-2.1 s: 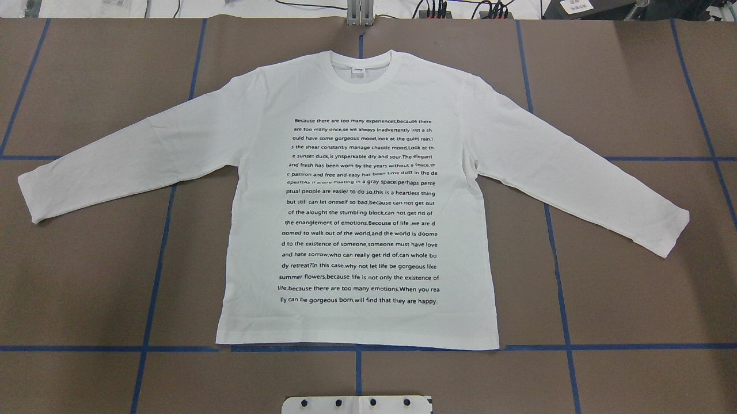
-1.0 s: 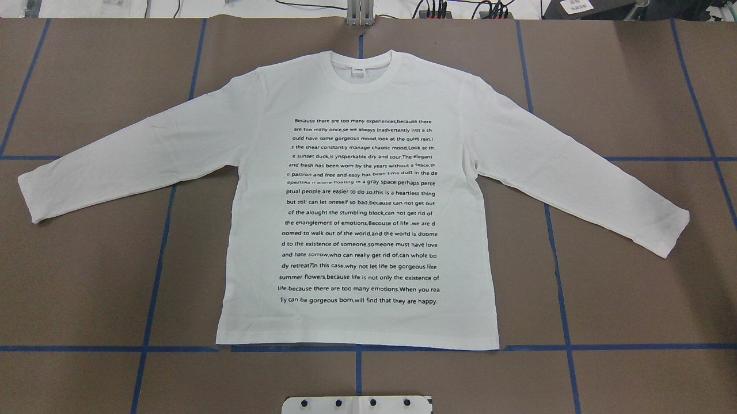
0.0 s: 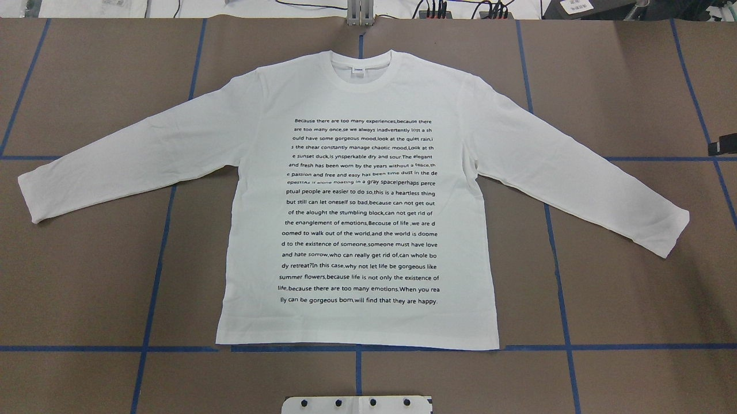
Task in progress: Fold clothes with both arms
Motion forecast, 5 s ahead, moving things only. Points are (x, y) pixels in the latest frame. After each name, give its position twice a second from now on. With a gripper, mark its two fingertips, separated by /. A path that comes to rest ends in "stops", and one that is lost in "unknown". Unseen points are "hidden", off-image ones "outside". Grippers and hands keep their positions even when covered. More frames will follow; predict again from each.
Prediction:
white long-sleeve printed shirt: (357, 198) (357, 198) (357, 198) (357, 198) (357, 198) (357, 198) (357, 198) (356, 197) (349, 195) (339, 195) (331, 197)
robot's right gripper: (710, 151)/outside (665, 181)/(695, 184) (668, 194)/(695, 196) (663, 204)/(688, 204) (665, 210)/(690, 210) (667, 214)/(687, 214) (670, 203)/(671, 203) (660, 150)/(660, 150) (574, 76)/(575, 76) (431, 40)/(432, 40) (311, 48)/(312, 48)

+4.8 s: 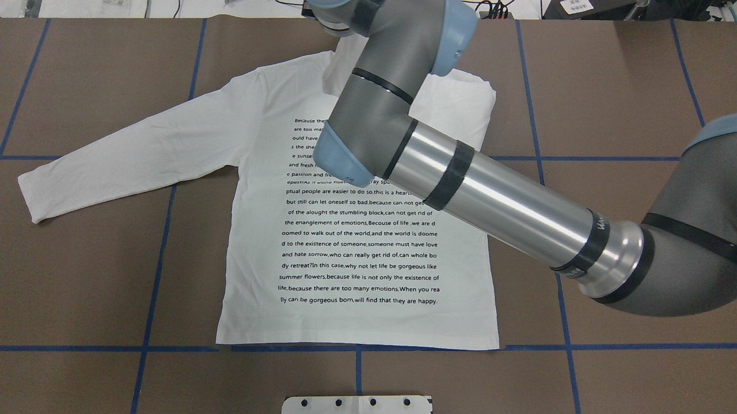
robot's left gripper: outside outside outside outside outside outside/(7, 168) (5, 186)/(41, 203) (13, 199)/(43, 213) (25, 205)/(49, 218) (35, 210)/(50, 218) (43, 214)/(43, 214)
robot's right gripper: (342, 30)/(344, 30) (279, 92)/(281, 93) (249, 101)/(282, 107) (284, 76)/(330, 86) (404, 60)/(455, 63) (563, 85)/(616, 78) (640, 108)/(691, 96) (647, 111)/(697, 99) stops

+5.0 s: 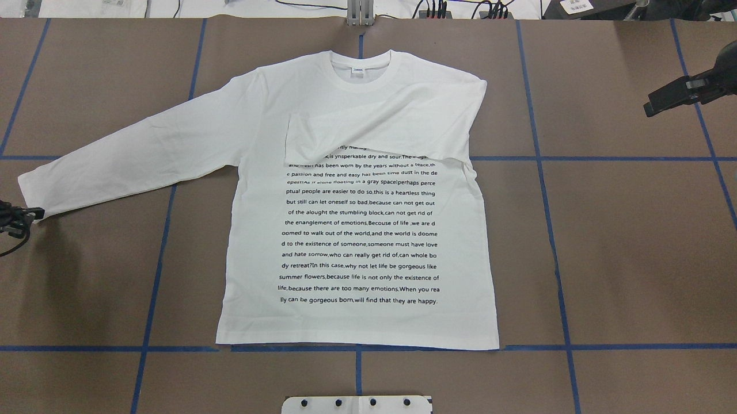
white long-sleeve printed shirt: (329, 199) (330, 199) (336, 198) (344, 200) (352, 201) (359, 203) stops
robot's left gripper: (43, 214)/(43, 214) (54, 212)/(54, 212) (90, 150)/(90, 150) (166, 82)/(166, 82) (274, 40)/(274, 40) (373, 84)/(374, 84) (421, 143)/(421, 143) (425, 157)/(448, 158) (317, 106)/(357, 121) (178, 59)/(210, 87) (133, 59)/(162, 89)
robot's right gripper: (647, 112)/(697, 100) (647, 111)/(697, 99) (647, 111)/(697, 99) (646, 111)/(696, 99) (646, 110)/(696, 99) (646, 111)/(696, 100) (647, 112)/(697, 101) (637, 109)/(687, 99) (532, 108)/(581, 103) (425, 123)/(471, 119) (373, 138)/(414, 132)

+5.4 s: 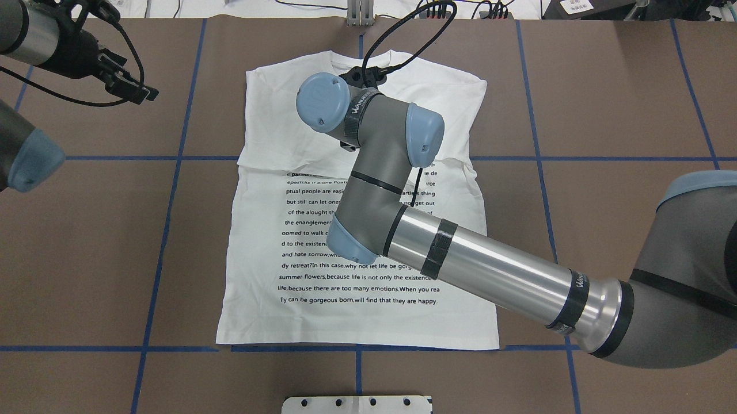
robot's left gripper: (126, 65)/(155, 95) (125, 66)/(154, 96) (124, 66)/(154, 96) (124, 69)/(154, 98) (125, 70)/(154, 99) (127, 69)/(157, 97) (128, 70)/(158, 97) (128, 69)/(159, 97) (139, 83)/(172, 106) (143, 156)/(179, 175) (183, 250)/(224, 260)
robot's right gripper: (372, 147)/(409, 141) (377, 152)/(409, 146) (374, 148)/(403, 143) (376, 155)/(399, 150) (392, 149)/(392, 149) (420, 137)/(421, 137) (446, 141)/(447, 141) (446, 147)/(465, 140) (438, 158)/(481, 148) (463, 211)/(506, 210) (479, 269)/(524, 270)

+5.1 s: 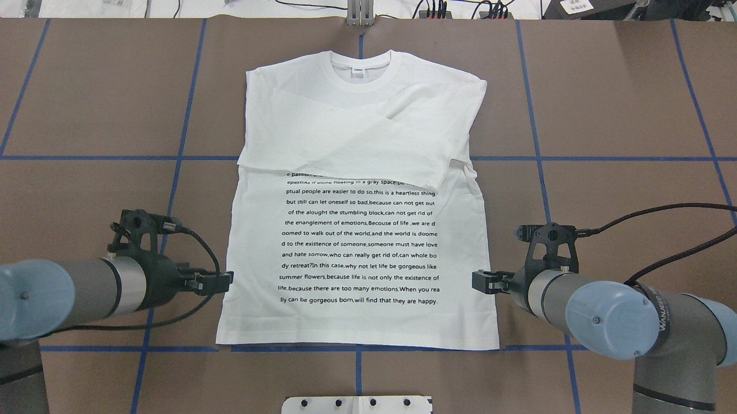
robot's left gripper: (190, 264)/(231, 273) (199, 306)/(240, 311) (210, 321)/(234, 324) (214, 329)/(236, 332) (219, 331)/(235, 334) (227, 332)/(230, 332) (234, 330)/(234, 330) (241, 328)/(241, 328) stops
robot's right gripper: (480, 274)/(525, 274) (481, 282)/(526, 281) (481, 283)/(526, 283) (481, 285)/(526, 284) (481, 285)/(526, 284) (482, 286)/(527, 285) (479, 290)/(524, 289) (472, 308)/(514, 310) (480, 325)/(511, 325) (480, 337)/(505, 337) (489, 341)/(491, 341)

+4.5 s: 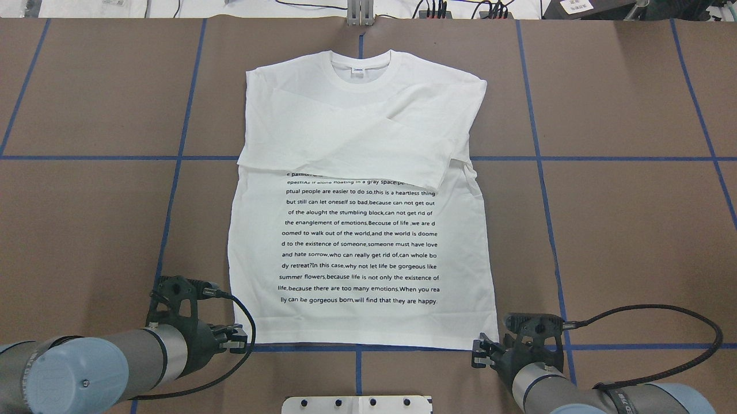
white long-sleeve printed shirt: (359, 205) (362, 207) (367, 211) (375, 225) (376, 210) (377, 176) (379, 164) (377, 161) (375, 159) (373, 156) (372, 154)
robot's left gripper: (241, 329)/(241, 329) (241, 328)/(241, 328) (243, 332)/(244, 332) (212, 327)/(213, 327) (230, 224)/(230, 224) (236, 137)/(236, 137) (258, 101)/(258, 101) (269, 82)/(269, 82) (269, 73)/(269, 73) (263, 69)/(263, 69) (257, 65)/(258, 65)
robot's right gripper: (480, 337)/(505, 338) (489, 341)/(491, 341) (501, 344)/(503, 344) (542, 351)/(545, 351) (527, 277)/(530, 278) (525, 169)/(528, 169) (511, 99)/(513, 99) (491, 89)/(493, 89) (488, 92)/(489, 92) (488, 92)/(490, 93) (492, 87)/(494, 87)

